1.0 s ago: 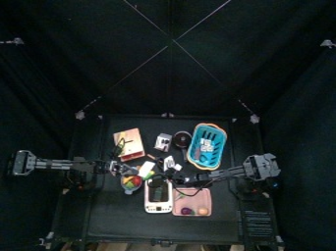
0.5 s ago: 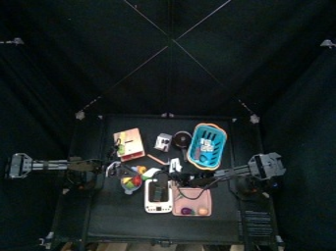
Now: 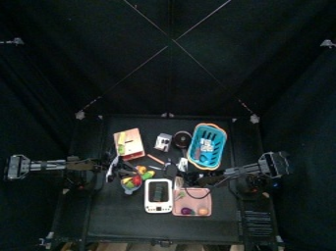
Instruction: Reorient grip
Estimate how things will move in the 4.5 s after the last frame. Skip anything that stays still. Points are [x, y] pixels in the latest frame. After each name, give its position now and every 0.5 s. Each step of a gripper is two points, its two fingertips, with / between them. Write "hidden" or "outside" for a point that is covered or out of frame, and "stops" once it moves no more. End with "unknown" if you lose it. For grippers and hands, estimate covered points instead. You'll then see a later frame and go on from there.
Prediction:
flat wooden block: [156, 168] [156, 172] [155, 176] [154, 180] [153, 181] stops
left gripper: [139, 171]/[135, 176] [140, 172]/[137, 177] [142, 173]/[138, 179] [143, 173]/[140, 181] [146, 173]/[142, 180] [146, 176]/[144, 180] [145, 178]/[144, 180] [146, 180]/[145, 182] [147, 181]/[146, 183] [148, 181]/[147, 183]
right gripper: [160, 168]/[160, 170] [158, 170]/[159, 172] [156, 173]/[157, 175] [154, 175]/[156, 177] [152, 175]/[154, 178] [152, 175]/[154, 178] [156, 172]/[157, 181] [162, 170]/[162, 184] [169, 175]/[164, 186] [171, 177]/[167, 185]

